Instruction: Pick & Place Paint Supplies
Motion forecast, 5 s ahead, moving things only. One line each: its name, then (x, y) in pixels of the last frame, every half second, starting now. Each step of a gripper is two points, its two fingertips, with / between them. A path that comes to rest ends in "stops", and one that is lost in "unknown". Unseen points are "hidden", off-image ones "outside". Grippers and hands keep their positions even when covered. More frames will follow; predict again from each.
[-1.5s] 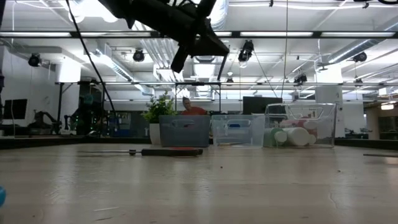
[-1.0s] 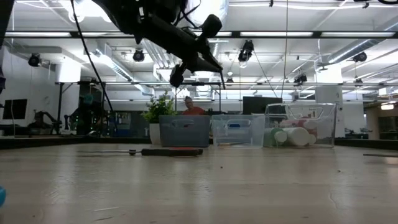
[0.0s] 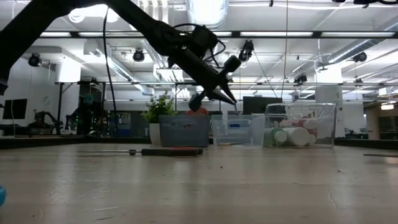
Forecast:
thin dark paintbrush: (236, 108) (235, 121) (235, 134) (235, 144) stops
robot's left gripper: (232, 104)/(233, 103) (222, 115)/(226, 112) (222, 115)/(227, 112) (226, 96)/(231, 92) (185, 52)/(189, 49) outside outside outside outside outside outside

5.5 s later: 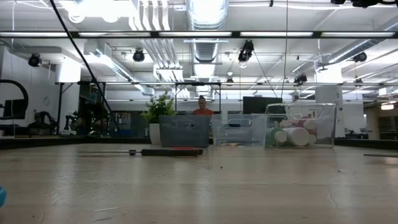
black-handled tool with silver shaft: hidden hidden hidden (10, 159) (13, 154) (12, 153) (11, 151) stops
robot's left gripper: outside outside outside outside outside outside outside (15, 90)/(21, 89) (35, 93)/(41, 93) outside outside/(6, 133)

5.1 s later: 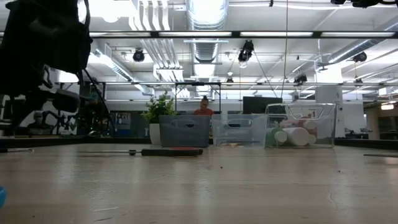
robot's left gripper: outside/(7, 135) outside/(5, 144) outside outside/(10, 154) (26, 137)/(40, 138) (36, 122)/(44, 125) (22, 138)/(27, 141) (22, 145)/(24, 148) (17, 155)/(19, 159) (21, 157)/(24, 160) (40, 155)/(44, 157)

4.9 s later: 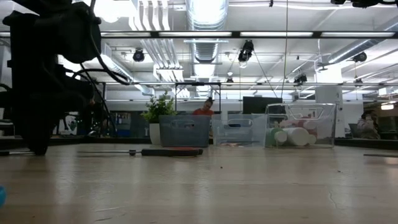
robot's left gripper: (37, 155)/(41, 157) (37, 154)/(40, 156) (15, 157)/(17, 159) (5, 159)/(6, 161) (6, 160)/(6, 161) (6, 161)/(6, 161) (7, 157)/(8, 157) (7, 156)/(7, 156) stops

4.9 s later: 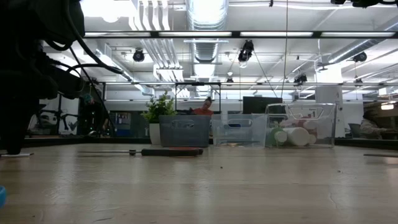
robot's left gripper: (10, 154)/(10, 155) (10, 155)/(10, 156) outside outside outside outside outside outside outside outside outside

